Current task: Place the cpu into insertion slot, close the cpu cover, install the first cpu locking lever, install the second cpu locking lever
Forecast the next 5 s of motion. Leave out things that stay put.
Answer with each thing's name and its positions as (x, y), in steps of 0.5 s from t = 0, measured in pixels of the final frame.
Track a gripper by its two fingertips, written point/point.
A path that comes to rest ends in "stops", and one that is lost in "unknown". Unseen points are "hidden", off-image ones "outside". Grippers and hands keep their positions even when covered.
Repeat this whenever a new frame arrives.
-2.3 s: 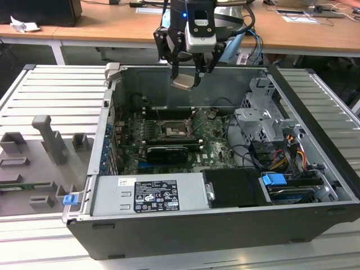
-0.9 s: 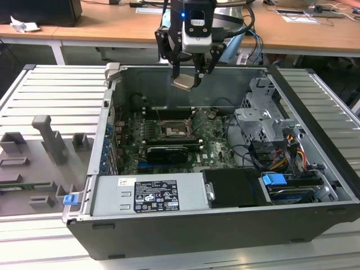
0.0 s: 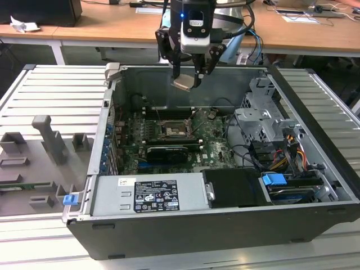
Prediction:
silver square CPU chip: (184, 82) (185, 83) (185, 84) (185, 85) (185, 86) (185, 86) (185, 87) stops
gripper: (196, 87)/(178, 80) (196, 89)/(178, 82) (196, 90)/(179, 83) (196, 91)/(180, 83) (196, 92)/(181, 83) (196, 93)/(181, 84) (196, 94)/(182, 84) (196, 95)/(182, 85) (195, 96)/(183, 85) stops

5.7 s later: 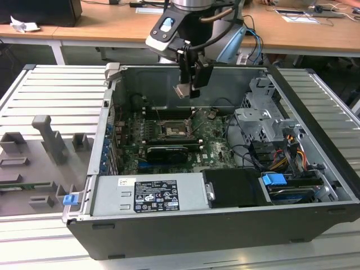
silver square CPU chip: (186, 91) (186, 91) (186, 92) (186, 92) (186, 93) (185, 94) (185, 96) (185, 99) (184, 100) (184, 102) (184, 104)
gripper: (194, 99)/(186, 87) (194, 99)/(187, 87) (194, 100)/(187, 88) (193, 101)/(187, 89) (193, 101)/(187, 89) (192, 104)/(187, 91) (192, 106)/(188, 94) (192, 108)/(187, 96) (191, 109)/(187, 97) (191, 111)/(187, 99) (190, 113)/(187, 101)

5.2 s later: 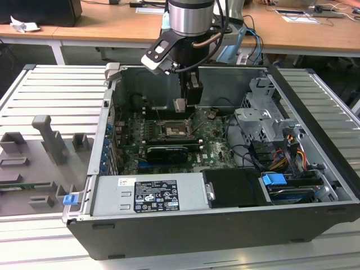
silver square CPU chip: (183, 105) (183, 105) (183, 107) (183, 109) (183, 110) (182, 111) (181, 115) (180, 119) (179, 121) (177, 123) (176, 125)
gripper: (190, 114)/(186, 102) (190, 115)/(186, 103) (190, 116)/(186, 103) (190, 118)/(186, 106) (189, 119)/(186, 107) (189, 121)/(185, 109) (188, 124)/(185, 111) (186, 128)/(183, 116) (184, 130)/(181, 118) (182, 132)/(179, 120) (181, 134)/(179, 122)

